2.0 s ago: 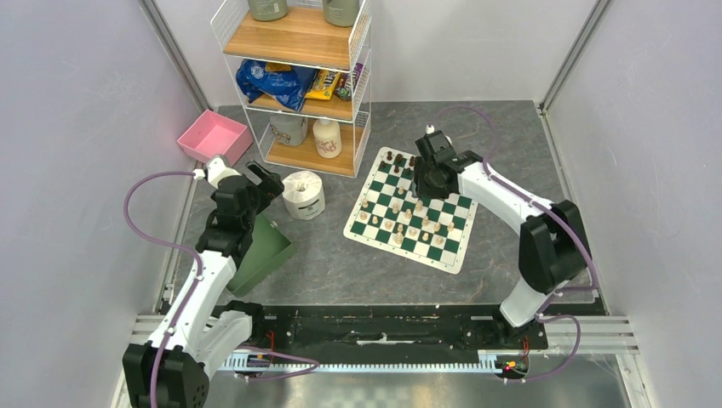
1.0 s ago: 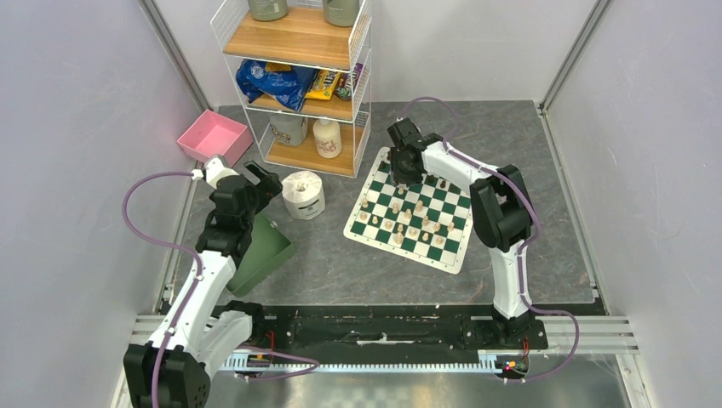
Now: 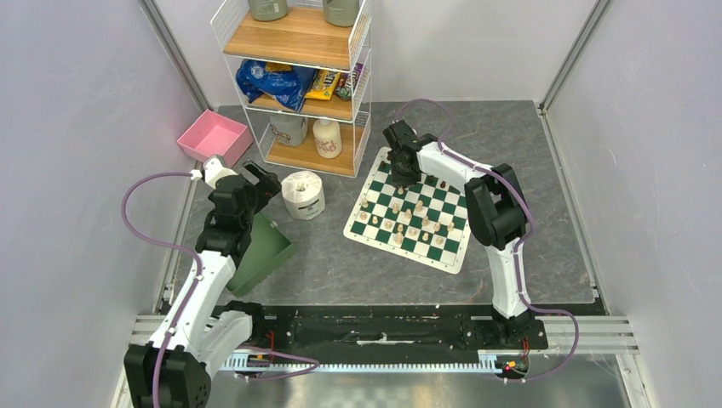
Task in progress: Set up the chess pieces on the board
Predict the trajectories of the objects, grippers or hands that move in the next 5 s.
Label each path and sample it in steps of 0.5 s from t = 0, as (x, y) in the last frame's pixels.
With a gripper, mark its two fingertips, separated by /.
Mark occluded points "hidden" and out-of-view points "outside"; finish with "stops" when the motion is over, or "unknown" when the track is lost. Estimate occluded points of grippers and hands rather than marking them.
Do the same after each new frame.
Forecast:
light wooden pawn: (402, 190) (404, 185) (413, 187) (446, 230) (453, 244) stops
robot's right gripper: (399, 186)/(403, 186) (400, 186)/(402, 185) (413, 182)/(415, 182) (448, 231)/(450, 231) (453, 243)/(455, 243) (451, 242)/(453, 242) (452, 242)/(454, 242) (453, 240)/(456, 241) (453, 240)/(456, 241) (450, 239)/(462, 241) (448, 216)/(462, 219)

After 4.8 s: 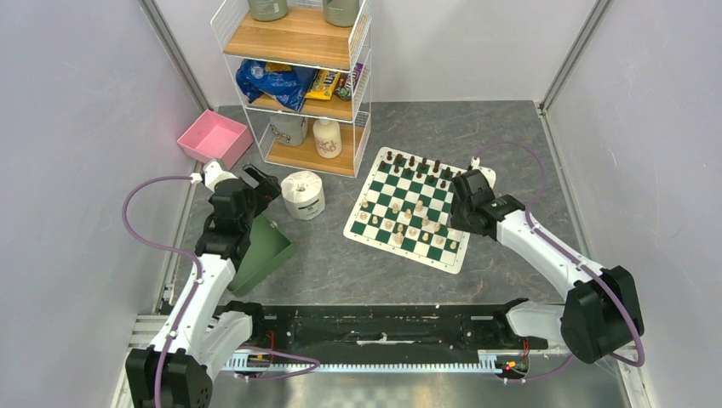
light wooden rook: (450, 225) (450, 225) (450, 225) (450, 225) (450, 225) (457, 226) (458, 241) (451, 253) stops
robot's right gripper: (452, 223)/(465, 226) (446, 224)/(459, 226) (448, 225)/(459, 226) (449, 222)/(455, 223) (450, 223)/(454, 223) (453, 217)/(455, 218) (456, 241)/(459, 241) (449, 251)/(452, 251) stops

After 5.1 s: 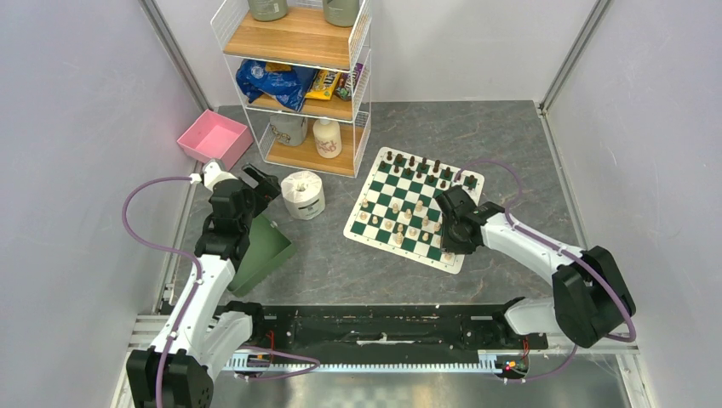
light wooden knight: (437, 227) (437, 227) (437, 227) (437, 227) (437, 227) (437, 226) (441, 219) (439, 243) (437, 249) stops
robot's right gripper: (445, 251)/(454, 252) (443, 228)/(455, 229) (434, 223)/(448, 224) (434, 222)/(445, 223) (434, 223)/(442, 223) (437, 223)/(439, 223) (440, 213)/(442, 213) (438, 240)/(440, 240) (437, 247)/(438, 247) stops

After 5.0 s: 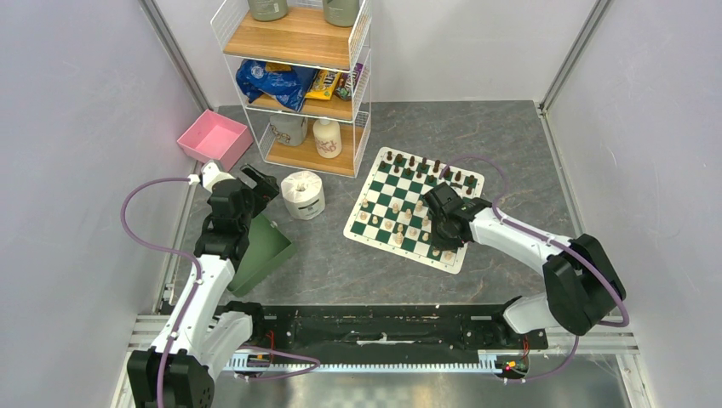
robot's right gripper: (436, 248)/(438, 248) (433, 248)/(440, 248) (428, 232)/(444, 233) (419, 221)/(449, 222) (419, 190)/(449, 195) (420, 142)/(449, 152) (425, 174)/(450, 177) (413, 183)/(429, 184) (405, 191)/(417, 191) (398, 202)/(411, 201) (390, 197)/(407, 197)

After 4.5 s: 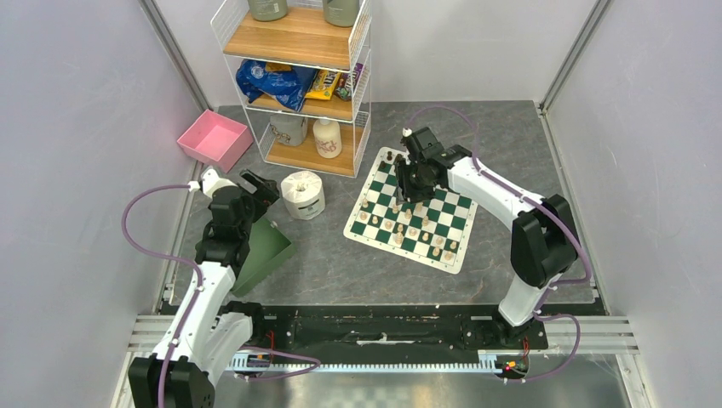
robot's right gripper: (398, 202)/(410, 201) (392, 198)/(409, 197) (364, 200)/(378, 199) (357, 196)/(371, 194) (359, 198)/(371, 196) (361, 198)/(371, 196) (361, 194)/(373, 192) (360, 189)/(371, 188) (361, 193)/(370, 192) stops

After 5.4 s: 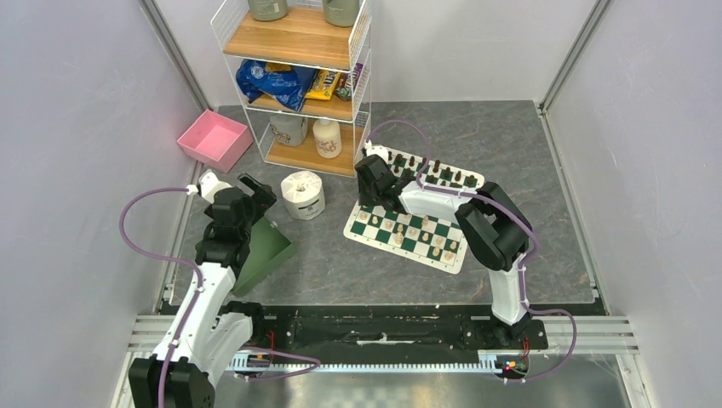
robot's right gripper: (362, 197)/(369, 196) (363, 197)/(368, 196) (361, 199)/(368, 198) (363, 200)/(366, 200) (360, 187)/(363, 186) (350, 211)/(353, 210) (355, 220)/(358, 219) stops

